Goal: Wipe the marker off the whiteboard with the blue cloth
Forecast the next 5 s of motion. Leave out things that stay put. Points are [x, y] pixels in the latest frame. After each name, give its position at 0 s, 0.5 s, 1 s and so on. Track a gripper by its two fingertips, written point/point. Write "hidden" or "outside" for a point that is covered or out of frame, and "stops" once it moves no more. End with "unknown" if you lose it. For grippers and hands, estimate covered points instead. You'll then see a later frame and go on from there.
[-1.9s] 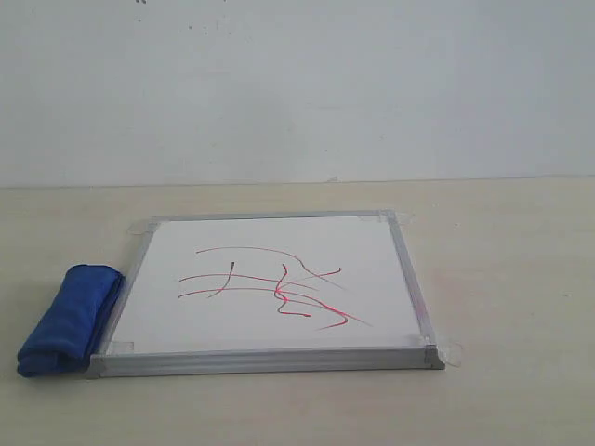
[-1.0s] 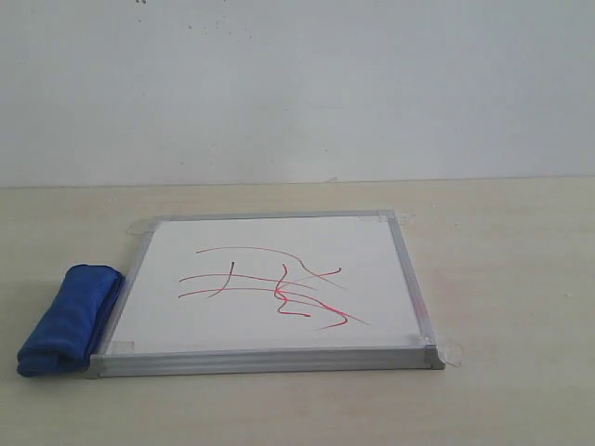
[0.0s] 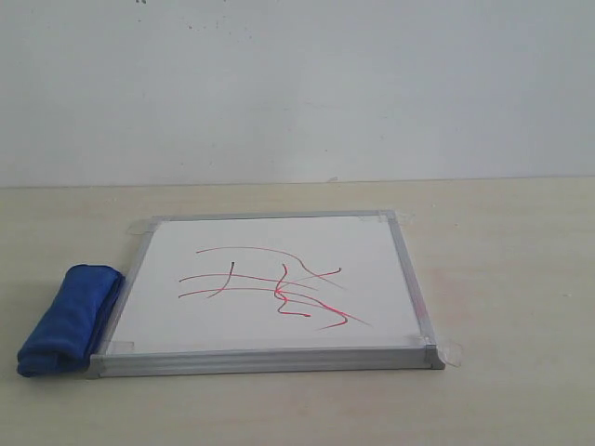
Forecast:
robot's left gripper: outside outside outside outside [26, 252]/[29, 252] [45, 302]/[49, 303] [50, 291]/[60, 292] [37, 268]/[104, 271] [51, 288]/[117, 288] [48, 313]/[115, 311] [57, 314]/[105, 312]

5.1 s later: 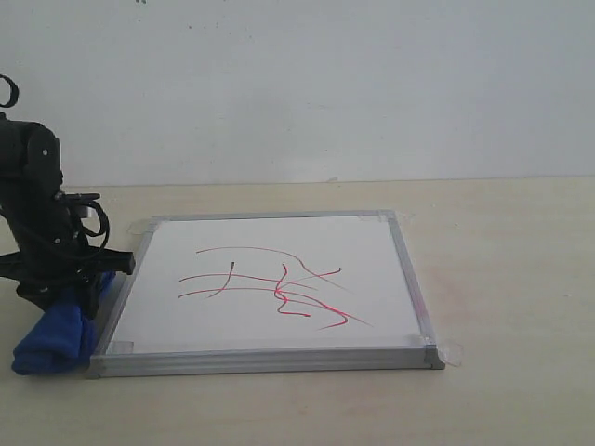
blue cloth: [65, 324] [44, 338] [75, 274] [138, 243] [163, 274] [154, 280] [172, 281] [137, 280] [145, 285] [180, 302] [168, 297]
robot's left gripper: [62, 315]/[97, 313] [40, 330]/[66, 332] [45, 253]/[72, 254] [148, 225]/[169, 226] [176, 266]/[196, 270] [158, 265]/[178, 272] [207, 276]/[226, 285] [147, 269]/[166, 280] [160, 283]/[179, 292] [199, 301]/[216, 312] [171, 291]/[191, 300]

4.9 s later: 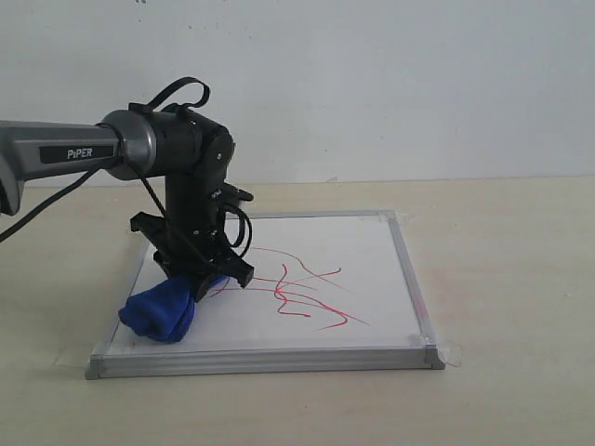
blue cloth: [176, 298] [137, 290] [222, 288] [226, 279] [231, 275] [254, 277] [294, 293] [273, 302] [271, 299] [277, 293] [282, 288]
robot's left gripper: [182, 293]/[201, 303] [146, 285]/[167, 292] [234, 280]/[253, 288] [250, 275]/[268, 285] [209, 266]/[229, 273] [307, 282]/[326, 290] [291, 282]/[310, 288] [306, 309]/[324, 320] [216, 290]/[233, 302] [394, 323]/[414, 332] [296, 280]/[314, 291]

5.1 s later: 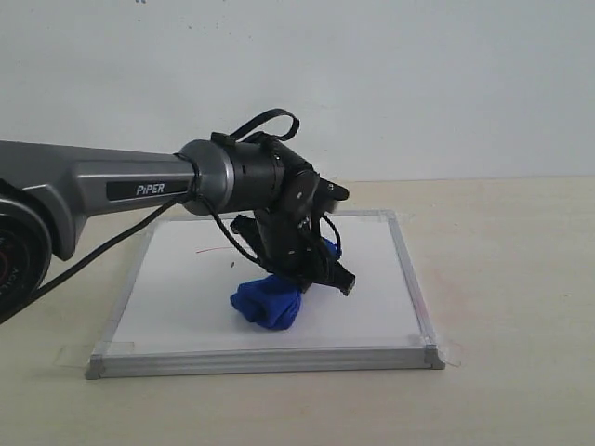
blue cloth: [284, 287] [375, 294] [339, 272] [303, 249] [319, 252] [300, 247] [281, 243] [316, 257] [358, 274] [348, 270] [283, 244]
robot's left gripper: [295, 280]/[313, 291] [393, 284]/[414, 291] [350, 265]/[369, 269] [311, 241]/[330, 243] [327, 246]/[347, 244] [350, 245]/[370, 248] [295, 242]/[314, 241] [323, 257]/[341, 262] [377, 281]/[396, 292] [370, 278]/[389, 288] [272, 238]/[291, 239]

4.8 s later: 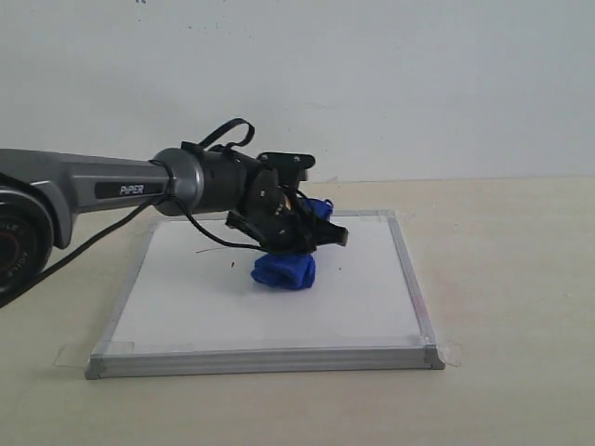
blue cloth: [294, 248] [268, 239] [334, 240] [348, 250] [306, 246] [248, 245] [206, 254] [262, 265] [267, 260] [220, 244] [214, 229]
robot's left gripper: [300, 248]/[319, 251] [278, 236]/[296, 236] [341, 233]/[360, 236] [358, 245]/[377, 250] [293, 235]/[311, 234] [247, 243]/[266, 243] [199, 243]/[218, 244] [282, 261]/[300, 265] [271, 255]/[290, 257] [228, 240]/[247, 241] [204, 218]/[223, 216]

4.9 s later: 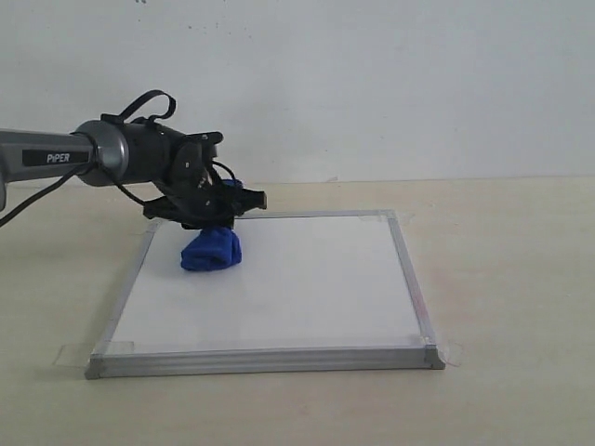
blue cloth: [214, 231] [213, 224] [212, 216] [222, 221] [236, 232] [241, 237] [182, 238] [181, 251] [142, 223] [109, 210] [165, 243]
robot's left gripper: [219, 223]/[238, 221] [181, 221]/[200, 218] [233, 213]/[251, 210] [183, 216]/[202, 214] [246, 235]/[264, 237] [251, 239]/[269, 242] [147, 237]/[167, 234] [221, 240]/[239, 237] [157, 232]/[178, 234] [64, 191]/[89, 193] [168, 236]/[189, 229]

